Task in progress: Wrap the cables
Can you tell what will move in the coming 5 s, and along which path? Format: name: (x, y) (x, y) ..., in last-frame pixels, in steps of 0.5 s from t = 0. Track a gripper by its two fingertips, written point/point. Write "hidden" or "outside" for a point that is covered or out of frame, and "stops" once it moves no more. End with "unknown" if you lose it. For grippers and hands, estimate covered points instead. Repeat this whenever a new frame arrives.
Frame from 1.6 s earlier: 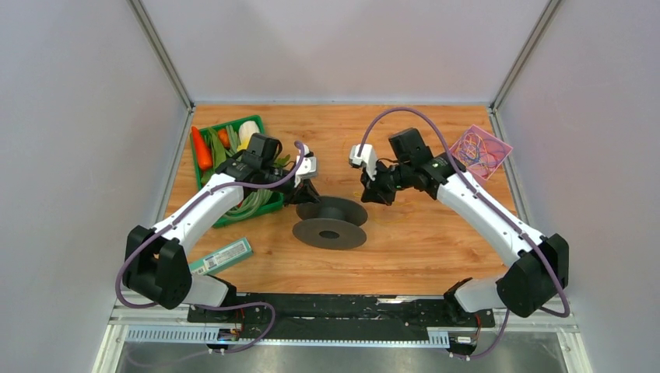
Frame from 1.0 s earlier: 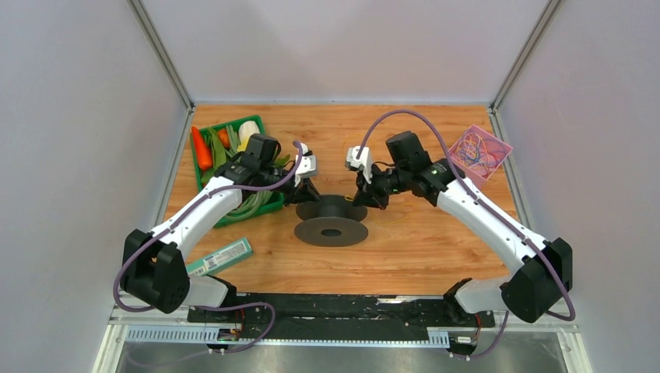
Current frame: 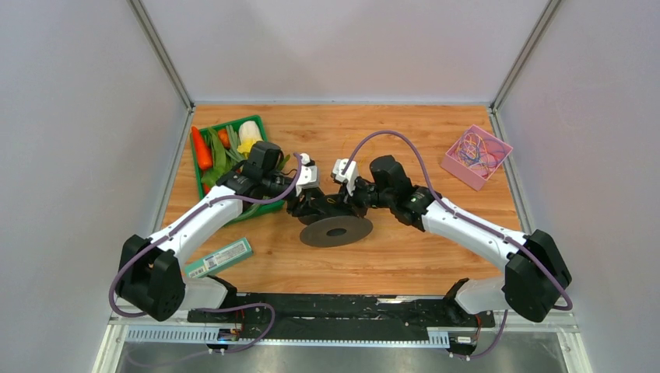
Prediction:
dark grey cable spool: (333, 219) (333, 219) (332, 219) (331, 218) (330, 217) (330, 219) (330, 219) (331, 218) (329, 210) (329, 168) (329, 142)
thin yellow cable: (341, 197) (340, 196) (339, 196) (339, 196) (349, 198) (357, 199) (362, 199) (362, 197) (356, 193) (345, 157) (332, 137)
robot's left gripper: (326, 201)/(326, 214) (329, 199)/(329, 211) (333, 200)/(333, 205) (333, 203)/(333, 203) (331, 202)/(331, 202) (332, 204)/(332, 204) (332, 204)/(332, 204) (332, 202)/(332, 202) (328, 197)/(328, 197) (322, 150)/(322, 150) (311, 116)/(311, 116)
robot's right gripper: (334, 205)/(334, 205) (334, 208)/(334, 208) (334, 207)/(334, 207) (334, 208)/(335, 205) (348, 213)/(351, 206) (373, 219)/(377, 210) (381, 223)/(381, 223) (382, 224)/(382, 224) (384, 225)/(394, 209) (387, 192)/(408, 172) (373, 200)/(393, 183)

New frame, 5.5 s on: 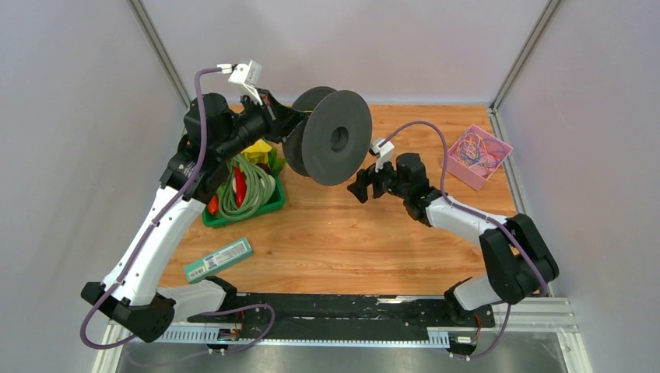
dark grey cable spool: (327, 135) (310, 125) (312, 146) (314, 167) (315, 167) (316, 152) (318, 131) (311, 120) (305, 108) (298, 99) (292, 105)
thin yellow cable: (327, 132) (312, 126) (323, 143) (334, 161) (341, 160) (343, 146) (335, 127) (328, 135) (320, 143) (313, 151) (312, 164)
robot's left gripper: (306, 113)/(306, 113) (286, 106)/(286, 106) (288, 128)/(288, 128) (306, 152)/(306, 152) (312, 158)/(312, 158) (312, 152)/(312, 152) (306, 108)/(306, 108) (306, 93)/(306, 93) (302, 87)/(302, 87) (285, 80)/(285, 80) (270, 90)/(270, 90)
robot's right gripper: (348, 187)/(365, 174) (354, 183)/(355, 183) (341, 196)/(341, 196) (345, 176)/(345, 176) (358, 145)/(359, 144) (378, 139)/(380, 138) (358, 161)/(361, 158) (346, 184)/(362, 170) (327, 179)/(340, 173) (330, 197)/(330, 197) (327, 214)/(327, 214)

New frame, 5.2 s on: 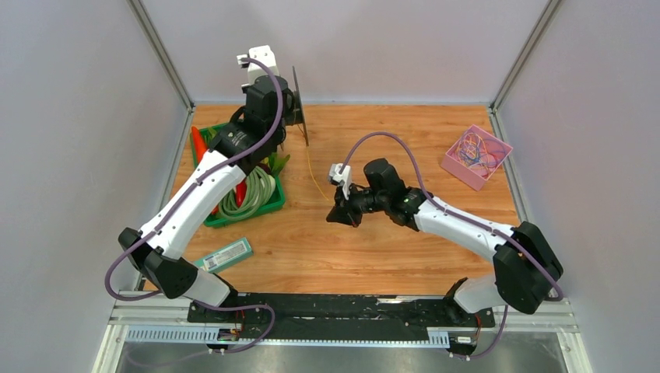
dark grey cable spool: (290, 107) (296, 143) (305, 162) (315, 146) (308, 131) (310, 128) (305, 118) (295, 113) (300, 121) (307, 126) (308, 128)
thin yellow cable: (311, 168) (320, 160) (329, 151) (331, 143) (318, 150) (317, 177) (315, 160) stops
robot's left gripper: (272, 94)/(272, 94) (289, 135)/(289, 135) (300, 147)/(300, 147) (310, 135)/(310, 135) (303, 115)/(303, 115) (304, 112)/(304, 112) (295, 100)/(295, 100) (283, 95)/(283, 95) (288, 100)/(288, 100) (294, 106)/(294, 106) (299, 109)/(299, 109)
robot's right gripper: (327, 218)/(327, 218) (333, 180)/(333, 180) (348, 126)/(348, 126) (366, 122)/(367, 121) (372, 174)/(385, 163) (372, 193)/(385, 183) (371, 183)/(386, 177) (356, 183)/(369, 172) (338, 197)/(343, 174) (324, 222)/(319, 202) (324, 211)/(321, 195)

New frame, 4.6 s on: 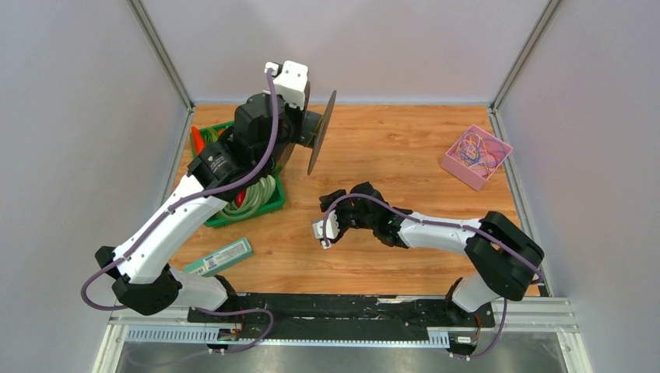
dark grey cable spool: (308, 128) (308, 128) (305, 119) (297, 101) (303, 98) stops
thin yellow cable: (316, 165) (316, 165) (316, 160) (307, 143) (308, 137) (308, 135) stops
robot's left gripper: (298, 108)/(298, 108) (299, 109)/(299, 109) (291, 100)/(291, 100) (279, 85)/(279, 85) stops
robot's right gripper: (324, 218)/(319, 199) (325, 211)/(321, 194) (336, 198)/(347, 178) (327, 189)/(343, 190) (320, 174)/(331, 178) (322, 173)/(330, 177) (322, 158)/(329, 162) (320, 156)/(322, 157) (318, 166)/(324, 169) (318, 165)/(323, 168) (321, 172)/(325, 174)

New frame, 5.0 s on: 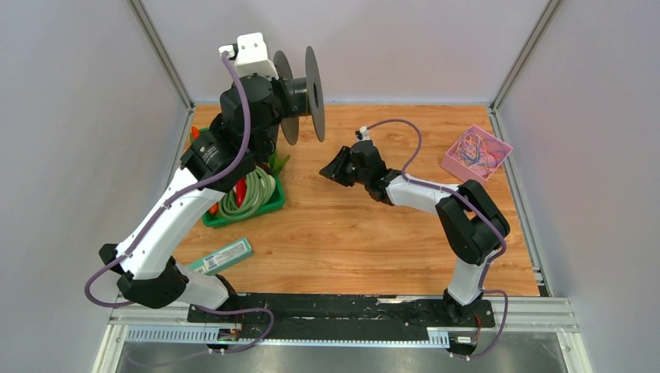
dark grey cable spool: (300, 96) (302, 112) (305, 133) (311, 157) (323, 187) (337, 199) (335, 172) (329, 134) (326, 113) (328, 93) (330, 85)
thin yellow cable: (308, 131) (312, 145) (318, 164) (324, 173) (333, 169) (342, 173) (351, 163) hidden hidden hidden hidden
robot's left gripper: (280, 81)/(280, 81) (284, 96)/(284, 96) (288, 123)/(288, 123) (295, 136)/(295, 136) (315, 168)/(315, 168) (333, 181)/(333, 181) (315, 149)/(315, 149) (299, 114)/(299, 114) (296, 107)/(296, 107) (298, 80)/(298, 80) (291, 47)/(291, 47)
robot's right gripper: (321, 172)/(325, 174) (326, 185)/(326, 185) (337, 206)/(337, 206) (330, 204)/(330, 204) (339, 157)/(339, 157) (360, 136)/(360, 136) (375, 145)/(375, 145) (361, 147)/(361, 147) (351, 151)/(351, 151) (356, 125)/(356, 125) (359, 117)/(359, 117)

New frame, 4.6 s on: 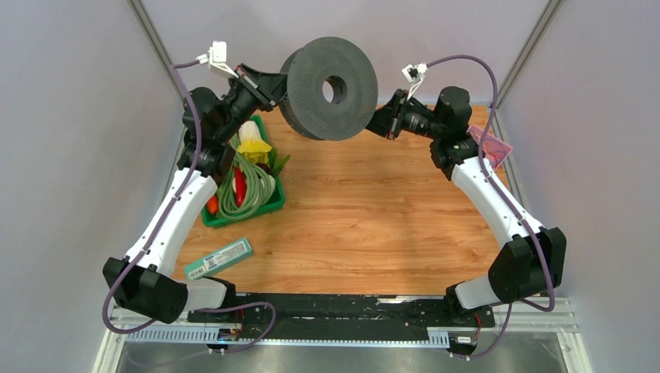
dark grey cable spool: (328, 89) (331, 84) (334, 79) (331, 162) (321, 195) (320, 204) (321, 204) (323, 202) (325, 199) (336, 151) (349, 107)
thin yellow cable: hidden hidden hidden hidden (319, 179) (322, 183) (324, 184) (326, 181) (326, 177) hidden (353, 126)
robot's left gripper: (296, 73)/(296, 73) (292, 47)/(292, 47) (298, 54)/(298, 54) (318, 127)/(318, 127) (310, 172)/(310, 172) (314, 176)/(314, 176) (316, 176)/(316, 176) (319, 174)/(319, 174) (319, 173)/(319, 173) (324, 125)/(324, 125) (322, 87)/(322, 87)
robot's right gripper: (356, 121)/(357, 121) (360, 117)/(361, 116) (371, 126)/(380, 114) (390, 145)/(402, 128) (393, 188)/(402, 167) (376, 206)/(380, 181) (369, 213)/(369, 195) (368, 215)/(368, 202) (368, 210)/(368, 205) (371, 202)/(371, 202) (366, 152)/(366, 152)

